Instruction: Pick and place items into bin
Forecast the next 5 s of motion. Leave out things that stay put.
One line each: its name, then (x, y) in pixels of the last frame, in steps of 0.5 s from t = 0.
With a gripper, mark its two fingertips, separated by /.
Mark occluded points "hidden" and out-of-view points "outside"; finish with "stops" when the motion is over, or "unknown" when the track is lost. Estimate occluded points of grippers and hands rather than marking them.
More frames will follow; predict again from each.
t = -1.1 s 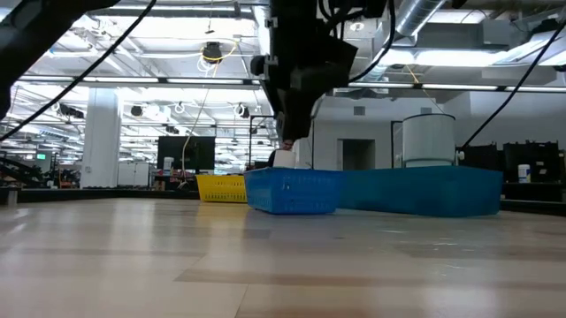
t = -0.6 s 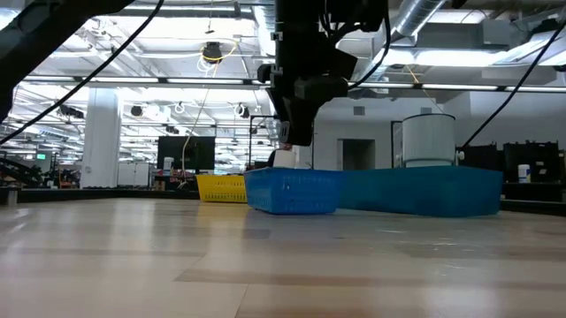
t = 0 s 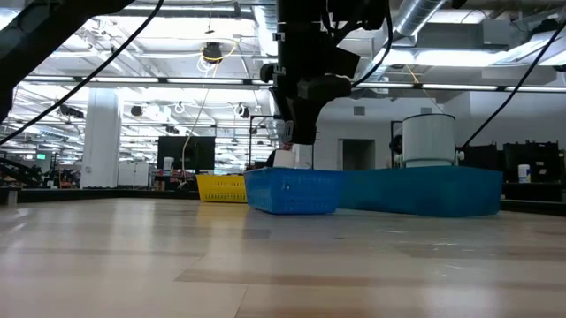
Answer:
small black item: (303, 133) (305, 133) (305, 132) (289, 154) (310, 203) stops
robot's left gripper: (293, 133)/(302, 140) (295, 132)/(304, 140) (294, 131)/(304, 139) (281, 150)/(288, 160) (284, 153)/(294, 169) (260, 140)/(261, 157) outside/(289, 16) outside outside outside (157, 37)/outside
robot's right gripper: outside/(457, 8) outside/(457, 8) outside/(457, 8) outside/(457, 8) outside/(458, 8) outside outside outside outside outside outside

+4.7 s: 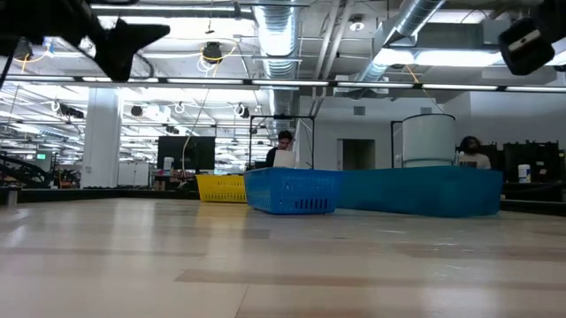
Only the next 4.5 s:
robot's left gripper: (172, 22)/outside (154, 29)/outside (140, 9)/outside (132, 31)/outside (135, 68)/(116, 44) stops
robot's right gripper: outside outside outside outside/(564, 28) outside/(526, 52) stops

